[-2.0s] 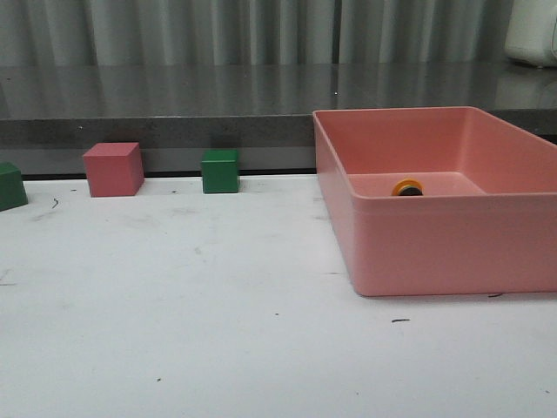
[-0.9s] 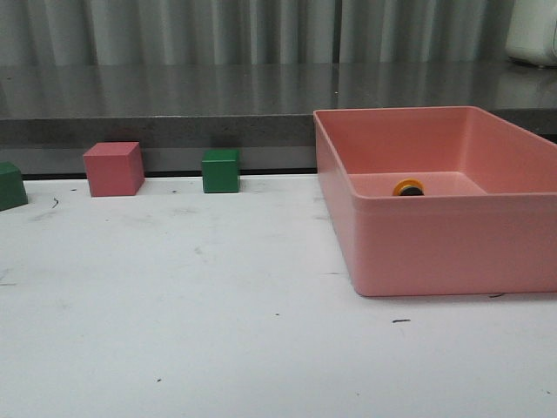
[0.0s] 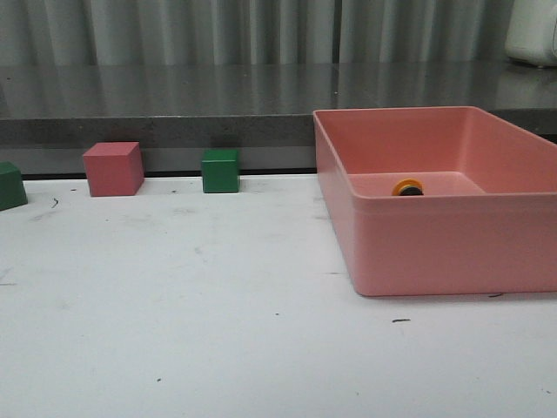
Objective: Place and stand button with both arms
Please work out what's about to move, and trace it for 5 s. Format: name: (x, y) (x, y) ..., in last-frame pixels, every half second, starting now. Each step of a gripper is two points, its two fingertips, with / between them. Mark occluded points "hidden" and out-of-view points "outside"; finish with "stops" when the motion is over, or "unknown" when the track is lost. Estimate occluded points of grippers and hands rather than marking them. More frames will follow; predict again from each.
yellow-capped push button: (413, 198) (413, 198) (413, 198) (413, 198) (413, 198) (415, 193) (417, 179) (401, 78) (230, 118) (203, 190) (183, 250)
robot's right gripper: outside outside (504, 85)/outside (426, 148)/(481, 148) (397, 190)/(444, 193) (396, 222)/(437, 224) (403, 195)/(434, 197) (377, 90)/(413, 93) (207, 139)/(251, 140) (157, 234)/(200, 232) (161, 265)/(201, 265)

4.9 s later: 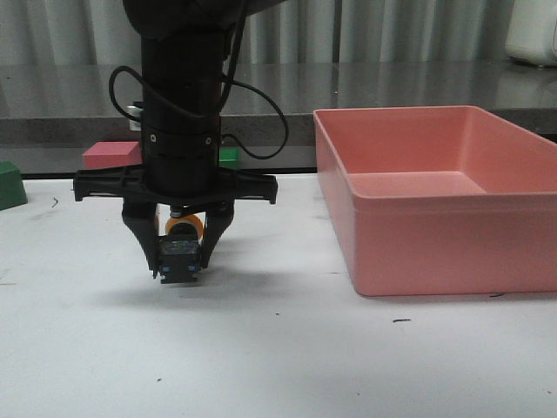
yellow-capped push button: (181, 249) (191, 255) stops
robot's left gripper: outside outside outside outside outside outside outside outside outside (82, 122)/(151, 119) (141, 194)/(203, 194)
robot's right gripper: (159, 265)/(199, 265) (171, 270)/(209, 271) (158, 258)/(211, 259) (135, 118)/(198, 107) (300, 9)/outside outside outside outside stops

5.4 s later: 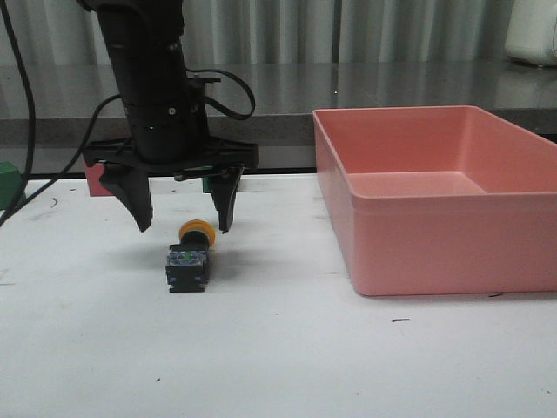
yellow-capped push button: (191, 256) (188, 256) (183, 250) (148, 207) (41, 118) hidden hidden (25, 242) (36, 241) (48, 240) (56, 239)
robot's left gripper: (158, 227)/(217, 228) (163, 252)/(215, 252) (178, 254)/(205, 254) (171, 192)/(198, 193) (33, 97)/(64, 95) outside outside (16, 234)/(45, 233) (45, 229)/(71, 228) (42, 234)/(84, 234) outside/(32, 225)

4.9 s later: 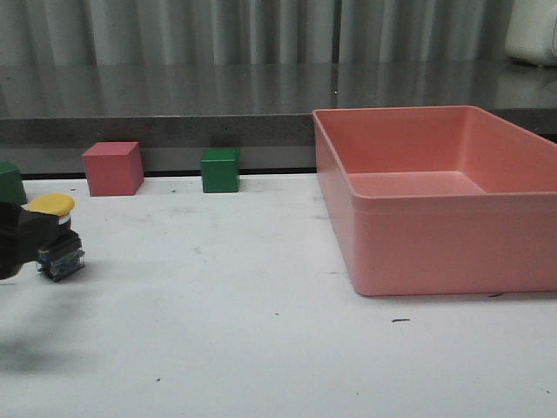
robot's left gripper: outside/(52, 242) outside/(21, 227) outside outside outside outside outside outside outside outside outside

